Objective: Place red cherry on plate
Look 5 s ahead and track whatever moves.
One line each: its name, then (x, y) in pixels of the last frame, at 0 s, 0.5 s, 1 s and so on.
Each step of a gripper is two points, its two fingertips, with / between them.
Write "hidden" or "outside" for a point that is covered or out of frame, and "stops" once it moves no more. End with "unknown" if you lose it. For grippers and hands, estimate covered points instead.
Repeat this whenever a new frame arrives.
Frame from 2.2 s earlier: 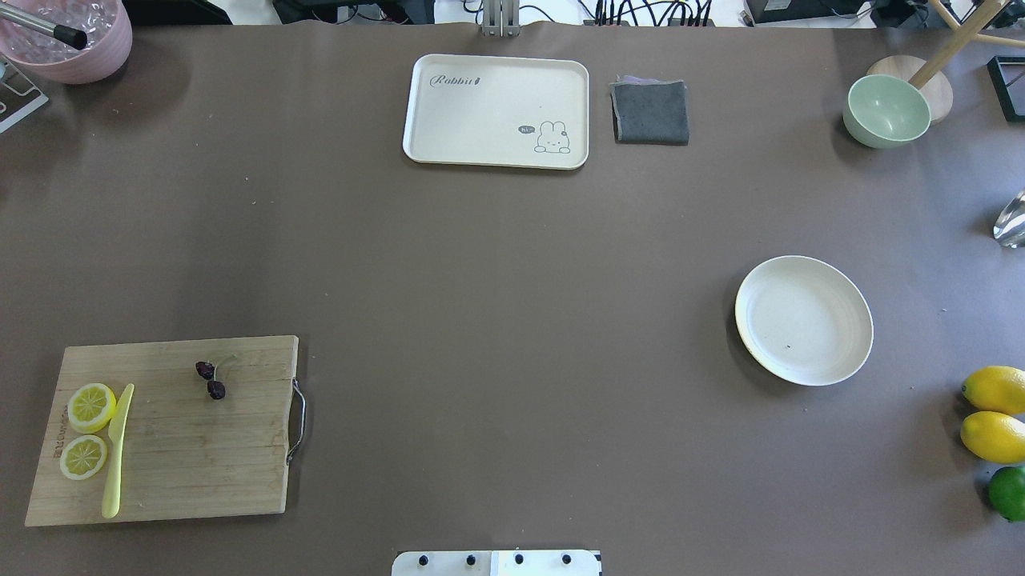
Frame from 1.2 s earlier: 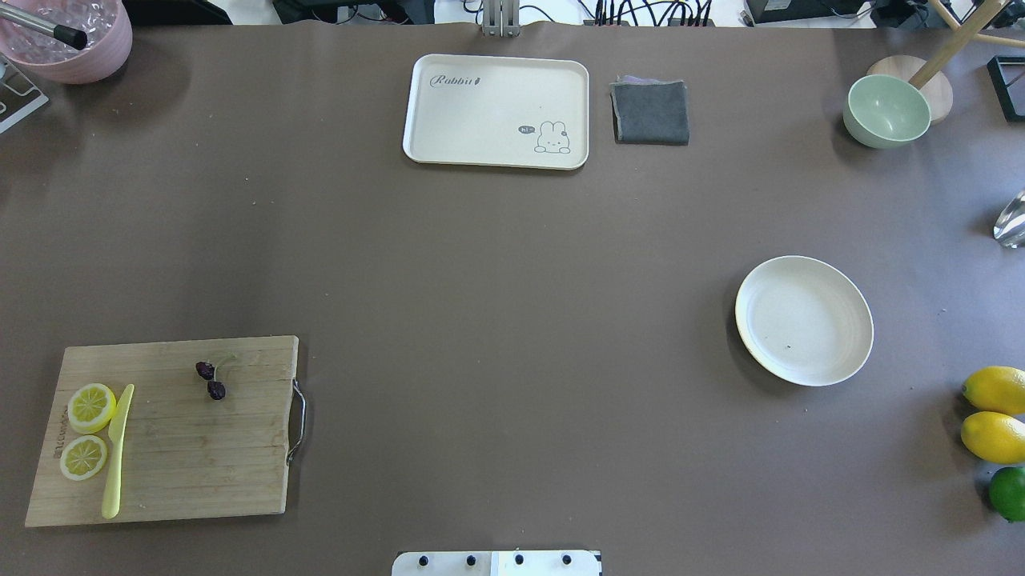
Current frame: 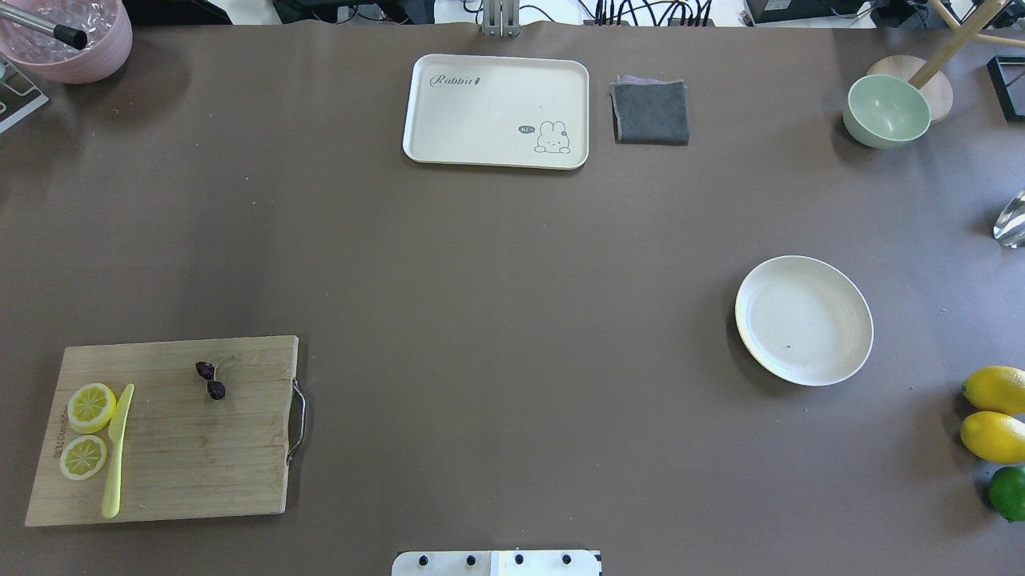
white round plate: (804, 320) (804, 320) (804, 320) (804, 320) (804, 320) (804, 320) (804, 320) (804, 320) (803, 320) (784, 312) (769, 280)
robot's right gripper: outside outside outside outside outside (932, 223)/(986, 217) (859, 266)/(908, 254) (828, 299)/(875, 284) (829, 303)/(857, 293) (832, 288)/(835, 287) (825, 258)/(828, 258)

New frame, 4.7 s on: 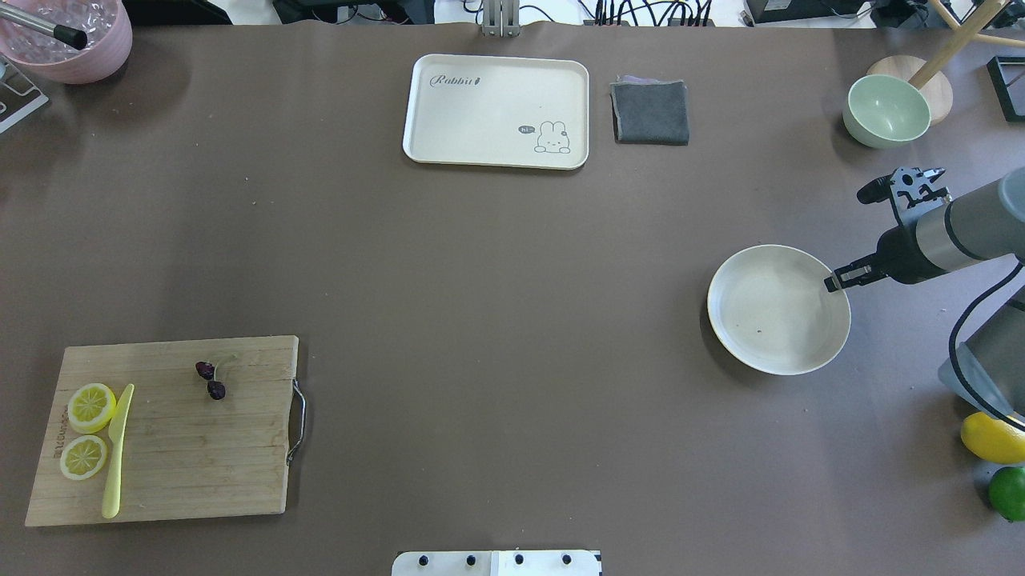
white round plate: (778, 309) (745, 269) (623, 249) (506, 298) (474, 321) stops
robot's left gripper: outside outside outside outside outside outside outside (47, 246)/(109, 227) (143, 327)/(205, 308) (176, 381)/(239, 364) (186, 395)/(239, 382)
robot's right gripper: (830, 284)/(833, 283) (814, 243)/(816, 243) (684, 237)/(686, 237) (574, 288)/(576, 288) (538, 313)/(541, 313) (528, 308)/(555, 308) (553, 255)/(605, 260) (623, 202)/(674, 207) (690, 177)/(740, 181) (715, 175)/(764, 177) (718, 175)/(767, 177)

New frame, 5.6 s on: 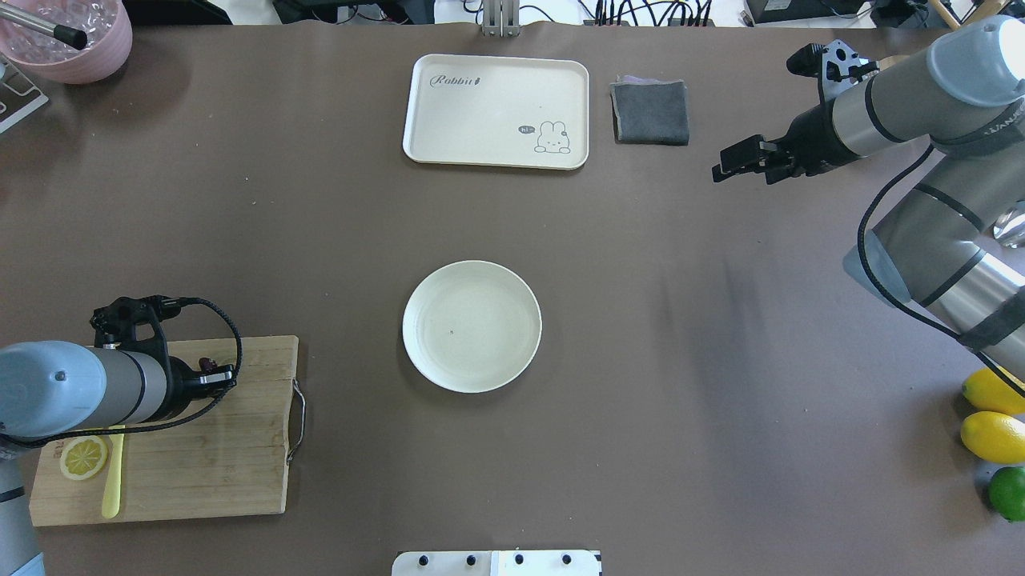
pair of dark red cherries: (211, 378) (264, 343) (337, 297) (395, 291) (439, 320) (456, 332) stops
robot's left gripper: (207, 389)/(222, 385) (208, 355)/(214, 354) (302, 291)/(308, 289) (415, 306)/(421, 304) (453, 328)/(459, 327) (427, 320)/(471, 310) (300, 220)/(365, 225) (70, 124)/(144, 138) outside outside outside
robot's right gripper: (716, 176)/(765, 178) (717, 175)/(766, 177) (720, 176)/(769, 178) (727, 178)/(776, 180) (729, 179)/(778, 181) (730, 180)/(779, 182) (786, 165)/(840, 161) (952, 150)/(1011, 131) outside outside outside

